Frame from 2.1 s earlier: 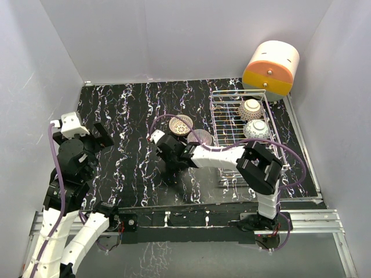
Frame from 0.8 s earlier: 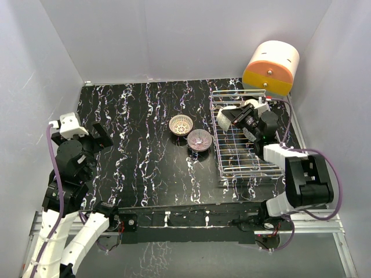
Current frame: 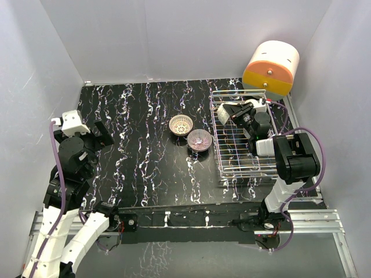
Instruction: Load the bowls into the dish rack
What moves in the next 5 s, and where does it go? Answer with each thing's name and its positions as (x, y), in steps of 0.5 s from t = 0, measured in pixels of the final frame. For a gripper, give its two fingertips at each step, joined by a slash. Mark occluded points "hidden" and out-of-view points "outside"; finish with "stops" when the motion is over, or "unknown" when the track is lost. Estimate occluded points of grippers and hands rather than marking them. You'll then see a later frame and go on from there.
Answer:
pale green bowl: (225, 114) (227, 116) (223, 115) (222, 113) (227, 114) (228, 115) (228, 119) (228, 123) (231, 127) (230, 128) (230, 132)
right gripper: (223, 105)/(226, 109) (224, 107)/(227, 111) (222, 107)/(225, 110) (220, 105)/(223, 108) (224, 110)/(226, 114) (223, 114)/(226, 117) (224, 121)/(226, 124) (223, 128)/(226, 131) (225, 133)/(230, 137) (225, 127)/(236, 139) (226, 127)/(238, 138)

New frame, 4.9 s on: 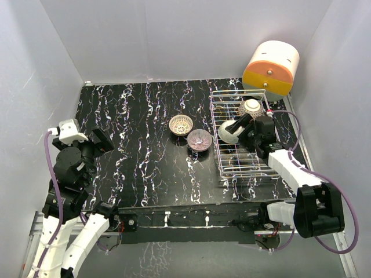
pale green bowl: (230, 131) (230, 132) (231, 132) (231, 132) (230, 132) (229, 132) (235, 141) (244, 152) (257, 153) stops
left gripper: (96, 128)/(81, 134) (101, 125)/(85, 131) (103, 123)/(87, 129) (104, 123)/(88, 128) (104, 123)/(88, 128) (105, 123)/(89, 128) (105, 123)/(89, 128) (106, 123)/(90, 128) (106, 127)/(90, 133) (106, 130)/(90, 135) (106, 131)/(89, 136)
right gripper: (226, 129)/(238, 141) (225, 122)/(238, 127) (225, 123)/(239, 124) (224, 129)/(237, 128) (225, 129)/(235, 128) (225, 129)/(234, 128) (231, 137)/(240, 137) (239, 148)/(249, 148) (250, 146)/(260, 147) (255, 145)/(265, 147) (254, 145)/(264, 147)

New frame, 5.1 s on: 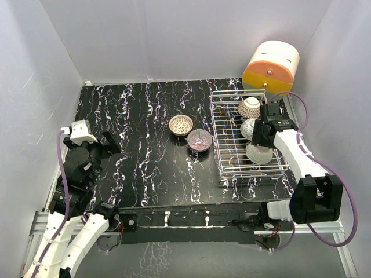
left gripper: (106, 131)/(89, 137) (105, 132)/(89, 137) (105, 132)/(89, 137) (108, 130)/(92, 135) (111, 127)/(95, 132) (113, 124)/(97, 129) (113, 123)/(97, 128) (113, 124)/(97, 128) (112, 124)/(96, 129) stops
right gripper: (254, 145)/(264, 147) (250, 144)/(265, 147) (249, 144)/(264, 145) (245, 132)/(258, 135) (229, 131)/(243, 133) (222, 131)/(235, 132) (219, 132)/(232, 133) (204, 137)/(217, 135) (191, 145)/(203, 142) (189, 153)/(197, 152) (189, 154)/(194, 154)

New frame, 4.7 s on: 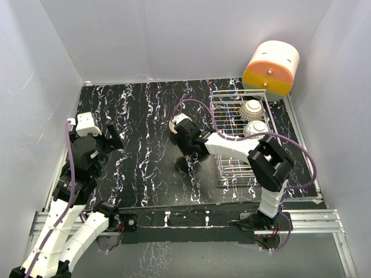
purple striped bowl: (199, 140) (199, 140) hidden hidden (207, 119) (223, 117) (226, 118) (228, 119) (228, 119) (224, 116) (224, 117)
right gripper: (188, 155)/(195, 155) (190, 153)/(194, 153) (185, 149)/(189, 150) (181, 143)/(185, 145) (203, 120)/(206, 123) (223, 111)/(226, 115) (224, 111)/(227, 115) stops

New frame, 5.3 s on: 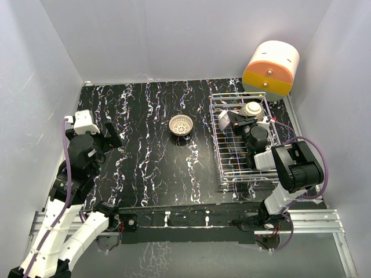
purple striped bowl: (227, 120) (226, 120) (227, 122) (228, 124) (228, 127) (227, 130) stops
right gripper: (228, 112)/(230, 115) (227, 112)/(230, 116) (229, 118)/(232, 121) (232, 123)/(234, 127) (233, 126)/(236, 132) (232, 127)/(238, 137) (232, 126)/(240, 139) (229, 116)/(240, 125) (222, 123)/(235, 126) (219, 127)/(232, 128) (218, 127)/(232, 127)

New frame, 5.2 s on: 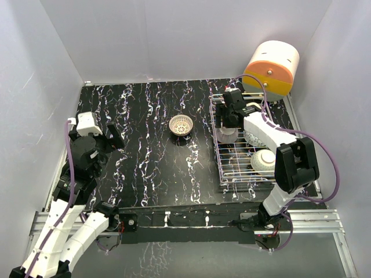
purple striped bowl: (227, 132) (227, 132) (228, 134) (232, 143) (233, 157) (232, 162) (234, 165) stops
right gripper: (218, 127)/(231, 127) (221, 128)/(230, 127) (223, 129)/(232, 129) (229, 138)/(238, 138) (231, 152)/(241, 152) (231, 157)/(241, 158) (233, 160)/(244, 161) (233, 161)/(245, 163) (229, 158)/(243, 160) (217, 140)/(231, 144) (210, 129)/(223, 134)

